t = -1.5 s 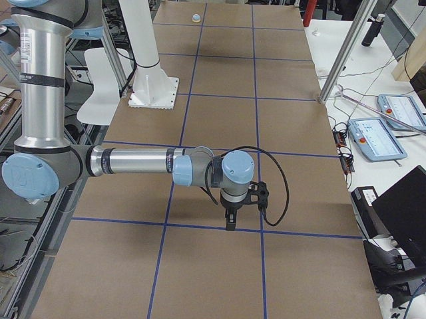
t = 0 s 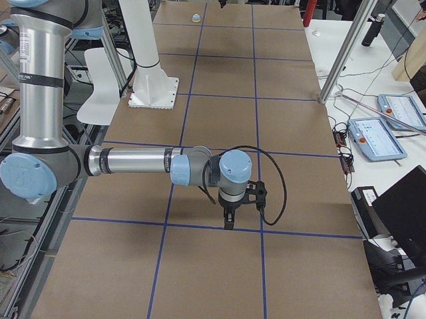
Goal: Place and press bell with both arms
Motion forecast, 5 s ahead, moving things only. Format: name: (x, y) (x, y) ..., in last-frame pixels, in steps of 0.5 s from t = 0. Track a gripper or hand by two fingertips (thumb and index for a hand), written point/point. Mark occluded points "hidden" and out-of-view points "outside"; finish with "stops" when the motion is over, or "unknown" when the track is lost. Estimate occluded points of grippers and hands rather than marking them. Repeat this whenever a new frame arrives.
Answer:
robot's left gripper: (213, 2)/(220, 9) (202, 12)/(212, 18) (194, 11)/(205, 15) (192, 12)/(203, 13) (193, 17)/(204, 17) (192, 18)/(203, 18) (189, 20)/(199, 20) (188, 20)/(198, 20) (187, 19)/(198, 19) stops
robot's right gripper: (228, 201)/(228, 225) (228, 200)/(228, 224) (229, 198)/(229, 221) (230, 197)/(230, 221) (230, 197)/(230, 220) (230, 197)/(230, 220) stops

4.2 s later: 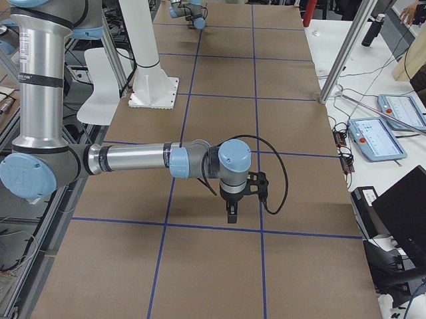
small blue and white bell: hidden hidden hidden hidden hidden hidden hidden (270, 35) (264, 56) (261, 76) (257, 89)
human hand: (409, 24)/(401, 20) (411, 20)/(403, 16) (412, 17)/(406, 13) (413, 15)/(407, 11) outside outside outside outside outside outside outside
robot's left gripper: (187, 18)/(198, 18) (188, 17)/(197, 18) (189, 15)/(196, 15) (189, 7)/(195, 8) (207, 4)/(213, 6) (232, 5)/(238, 9) (254, 16)/(260, 20) (269, 33)/(273, 38) (266, 58)/(266, 62) (265, 77)/(263, 82) (261, 91)/(258, 96)

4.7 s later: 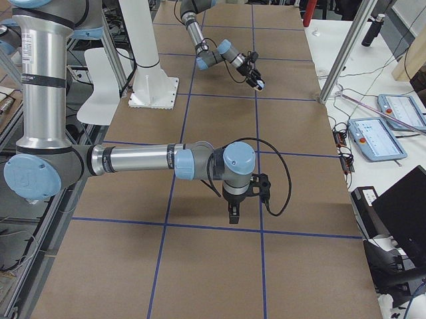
small blue and white bell: (260, 85) (254, 93) (250, 99) (248, 101) (247, 103) (245, 103) (245, 104) hidden hidden hidden (245, 104)
robot's left gripper: (263, 85)/(261, 90) (258, 95)/(255, 100) (253, 100)/(250, 105) (253, 102)/(250, 107) (252, 102)/(249, 108) (252, 99)/(247, 107) (261, 92)/(257, 100) (274, 75)/(272, 83) (276, 50)/(273, 57) (274, 30)/(270, 36) (266, 24)/(262, 30)
robot's right gripper: (232, 196)/(233, 219) (231, 197)/(232, 220) (231, 197)/(232, 220) (231, 197)/(232, 221) (231, 197)/(232, 221) (231, 197)/(232, 221) (237, 191)/(239, 214) (248, 173)/(252, 195) (261, 136)/(264, 154) (256, 110)/(257, 125) (248, 98)/(249, 111)

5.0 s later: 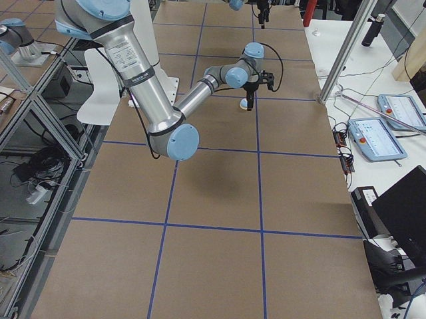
robot's left gripper: (266, 24)/(262, 30) (263, 23)/(258, 29) (263, 23)/(258, 29) (263, 23)/(258, 29) (263, 23)/(258, 29) (263, 23)/(259, 29) (263, 22)/(259, 28) (265, 13)/(259, 20) outside/(255, 6) outside/(248, 2) outside/(243, 2)
robot's right gripper: (248, 98)/(249, 111) (249, 91)/(248, 101) (248, 95)/(248, 97) (248, 98)/(248, 98) (247, 102)/(247, 102) (248, 101)/(248, 101) (256, 89)/(255, 92) (261, 95)/(258, 109) (266, 134)/(266, 152) (252, 175)/(253, 196) (240, 189)/(240, 212)

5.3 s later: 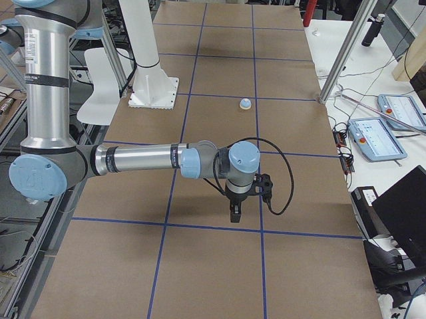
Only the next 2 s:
robot's right gripper: (233, 196)/(233, 218) (227, 199)/(227, 222) stops

